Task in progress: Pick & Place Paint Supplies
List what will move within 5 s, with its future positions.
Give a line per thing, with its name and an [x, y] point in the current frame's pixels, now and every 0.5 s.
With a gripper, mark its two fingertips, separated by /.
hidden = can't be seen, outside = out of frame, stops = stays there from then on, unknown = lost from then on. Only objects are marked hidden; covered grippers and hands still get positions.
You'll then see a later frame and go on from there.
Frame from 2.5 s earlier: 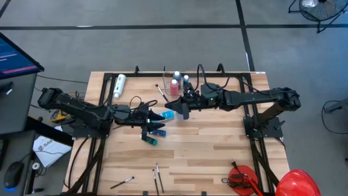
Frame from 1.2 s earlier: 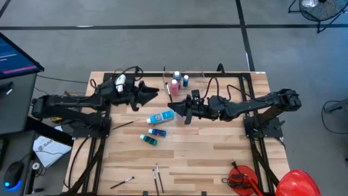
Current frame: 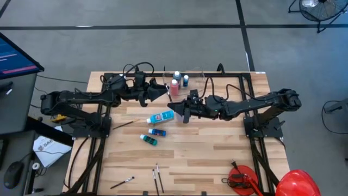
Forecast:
black-handled paintbrush: [169, 95] [169, 95] [169, 95] [170, 96] [177, 97] [182, 99] [183, 102] hidden hidden hidden hidden
robot's left gripper: [169, 88]/[168, 91] [169, 90]/[169, 91] [169, 91]/[169, 91] [170, 92]/[170, 92] [174, 91]/[174, 91] [186, 93]/[186, 93] [183, 98]/[183, 98] [182, 99]/[183, 100] [181, 98]/[183, 100] [174, 97]/[176, 99] [160, 108]/[162, 110]
robot's right gripper: [168, 105]/[168, 104] [168, 105]/[168, 104] [167, 105]/[168, 105] [168, 106]/[171, 102] [188, 104]/[193, 97] [201, 109]/[205, 101] stops

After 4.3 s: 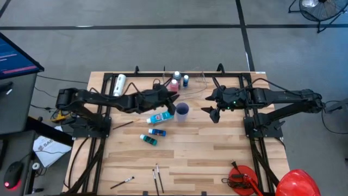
robot's left gripper: [178, 93]/[180, 95] [164, 105]/[166, 107] [149, 105]/[152, 106] [132, 98]/[136, 99] [121, 89]/[130, 91] [119, 85]/[128, 86] [118, 87]/[128, 87] [119, 86]/[126, 86] [125, 86]/[128, 86] [120, 84]/[120, 84] [110, 90]/[110, 90]

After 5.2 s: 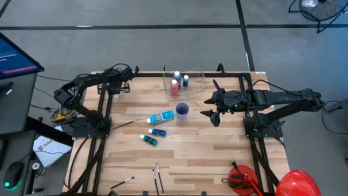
large white paint bottle: [119, 86] [124, 85] [125, 85] [124, 86] [126, 85] [127, 86] [129, 87] [134, 90] [136, 93] [140, 101] [144, 117]
robot's left gripper: [112, 92]/[112, 92] [121, 92]/[121, 92] [129, 78]/[129, 78] [125, 84]/[129, 83] [122, 88]/[130, 85] [124, 91]/[131, 88] [128, 95]/[133, 94] [130, 99]/[137, 98] [132, 100]/[138, 100] [134, 104]/[139, 106] [139, 121]/[142, 125]
robot's right gripper: [200, 112]/[204, 103] [200, 112]/[204, 103] [200, 111]/[204, 102] [200, 112]/[204, 103] [200, 112]/[204, 102] [200, 113]/[204, 104] [200, 114]/[204, 105] [200, 114]/[204, 105] [201, 116]/[204, 107] [198, 112]/[201, 103] [182, 125]/[182, 115]

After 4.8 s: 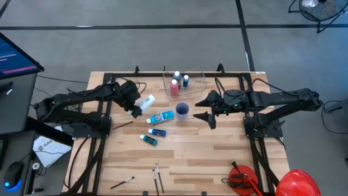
large white paint bottle: [143, 106] [145, 133] [147, 142] [150, 141] [152, 141] [152, 141] [152, 141] [152, 132] [158, 109] [172, 78] [184, 77]
robot's left gripper: [138, 111]/[142, 115] [137, 136]/[138, 141] [140, 144]/[140, 150] [143, 146]/[143, 151] [147, 146]/[146, 151] [149, 145]/[148, 150] [149, 145]/[148, 150] [148, 131]/[146, 137] [139, 103]/[138, 110] [147, 93]/[146, 100] [169, 86]/[168, 91]
robot's right gripper: [192, 116]/[194, 106] [169, 133]/[170, 123] [158, 146]/[159, 136] [157, 142]/[159, 131] [157, 143]/[159, 132] [158, 144]/[159, 134] [158, 142]/[159, 135] [159, 139]/[160, 133] [162, 113]/[164, 107] [179, 80]/[182, 74] [193, 86]/[196, 80]

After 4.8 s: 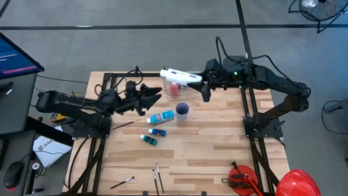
large white paint bottle: [182, 77] [186, 76] [189, 75] [191, 76] [191, 81] [189, 96] [189, 99] [188, 101] [188, 104] [194, 96] [197, 88]
robot's left gripper: [162, 88]/[162, 94] [179, 80]/[178, 85] [185, 66]/[185, 72] [186, 64]/[185, 68] [190, 71]/[190, 74] [191, 87]/[191, 90] [191, 89]/[191, 92] [191, 90]/[191, 93] [191, 88]/[191, 92] [183, 84]/[181, 88] [181, 95]/[182, 101]
robot's right gripper: [188, 85]/[191, 79] [198, 85]/[199, 80] [197, 83]/[198, 79] [193, 82]/[194, 79] [196, 83]/[197, 78] [195, 98]/[195, 93] [188, 110]/[188, 105] [187, 114]/[187, 109] [187, 111]/[187, 108] [192, 106]/[192, 102] [195, 95]/[195, 91]

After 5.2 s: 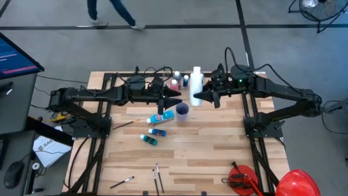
large white paint bottle: [196, 87] [191, 89] [188, 89] [188, 89] [188, 89] [188, 88] [188, 88] [188, 88] [189, 90] [190, 97] [190, 104]
robot's left gripper: [181, 94]/[182, 101] [188, 98]/[188, 104] [190, 97]/[190, 103] [190, 94]/[190, 100] [191, 98]/[190, 105] [191, 96]/[190, 102] [197, 100]/[196, 106] [196, 96]/[195, 102] [195, 99]/[195, 104] [195, 109]/[194, 113] [194, 117]/[193, 122]
robot's right gripper: [193, 95]/[194, 91] [187, 97]/[188, 93] [186, 99]/[186, 95] [185, 99]/[185, 94] [185, 98]/[185, 94] [185, 97]/[186, 92] [185, 97]/[186, 92] [185, 98]/[186, 93] [186, 97]/[186, 92] [188, 98]/[188, 94] [189, 101]/[189, 96]

